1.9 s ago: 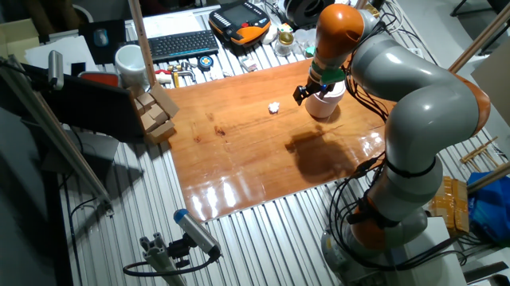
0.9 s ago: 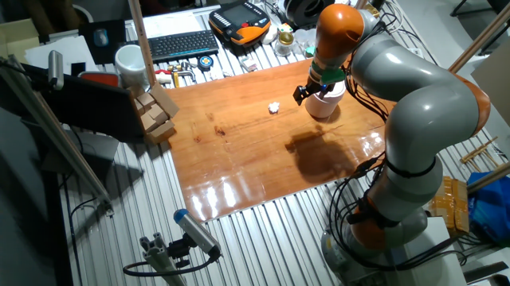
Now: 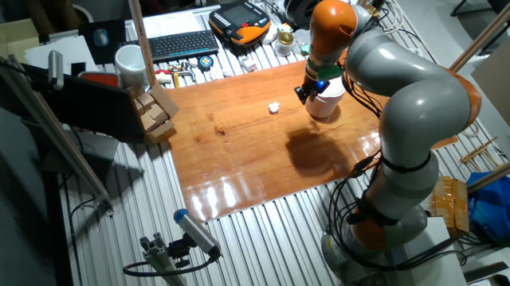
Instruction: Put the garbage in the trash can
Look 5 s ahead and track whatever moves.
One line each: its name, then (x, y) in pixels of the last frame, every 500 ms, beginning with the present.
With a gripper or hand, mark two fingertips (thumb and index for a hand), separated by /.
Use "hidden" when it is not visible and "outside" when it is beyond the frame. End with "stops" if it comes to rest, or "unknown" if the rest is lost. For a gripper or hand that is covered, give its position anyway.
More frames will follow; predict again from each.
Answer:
gripper: (302, 103)/(310, 100) (300, 103)/(301, 102) (297, 105)/(297, 105) (291, 106)/(291, 106) (286, 103)/(286, 103) (285, 102)/(285, 102) (285, 102)/(285, 102) (285, 102)/(285, 102) (280, 101)/(280, 101) (277, 102)/(277, 102) (275, 103)/(275, 103)

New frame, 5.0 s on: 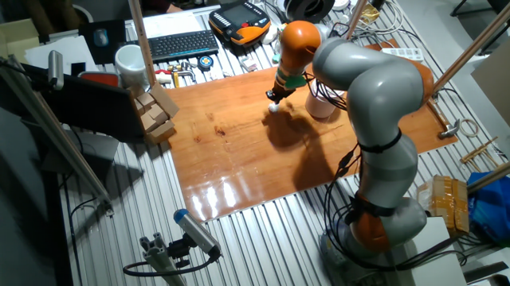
human hand: (174, 11)/(182, 11) (174, 11)/(182, 11) (174, 11)/(182, 11) (196, 6)/(204, 6) outside outside outside outside outside outside outside
gripper: (275, 103)/(275, 103) (274, 104)/(274, 104) (273, 106)/(274, 105) (269, 106)/(278, 104) (266, 106)/(283, 101) (265, 106)/(283, 101) (265, 109)/(282, 104) stops

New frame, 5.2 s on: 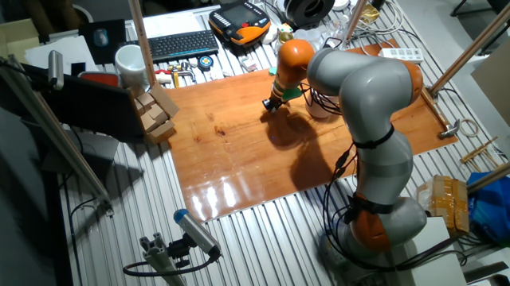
gripper: (268, 110)/(275, 108) (271, 109)/(272, 109) (271, 108)/(272, 108) (274, 104)/(275, 104) (278, 100)/(279, 100) (286, 95)/(287, 95) (293, 93)/(293, 93) (295, 94)/(295, 94) (295, 94)/(295, 94) (295, 94)/(296, 93) (304, 88)/(305, 88)

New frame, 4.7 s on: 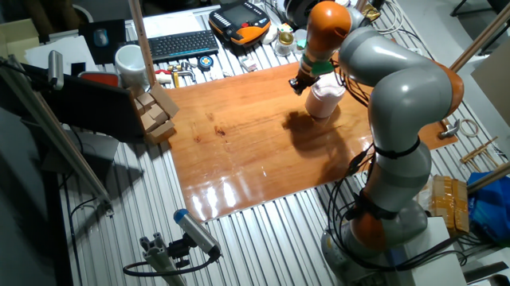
gripper: (298, 92)/(299, 92) (308, 87)/(309, 87) (316, 83)/(317, 83) (318, 83)/(319, 83) (320, 84)/(321, 84) (320, 86)/(321, 86) (319, 87)/(320, 87) (319, 89)/(319, 88) stops

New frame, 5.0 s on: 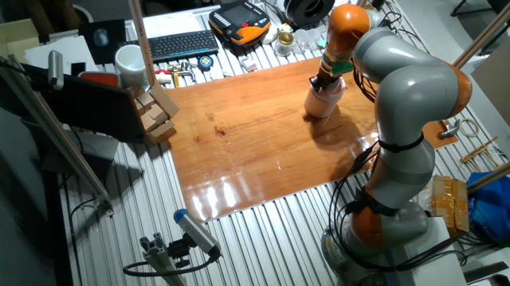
gripper: (315, 90)/(320, 89) (316, 90)/(320, 88) (317, 86)/(317, 86) (317, 81)/(317, 81) (320, 80)/(320, 80) (329, 80)/(329, 80) (331, 80)/(331, 80) (324, 79)/(324, 79) (314, 84)/(314, 84) (303, 96)/(303, 96) (291, 103)/(291, 103)

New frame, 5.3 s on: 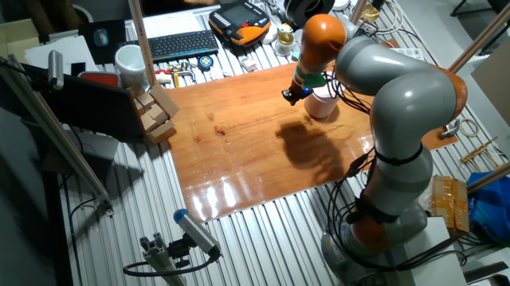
human hand: outside outside (194, 17)/(192, 28) (202, 24)/(203, 33) stops

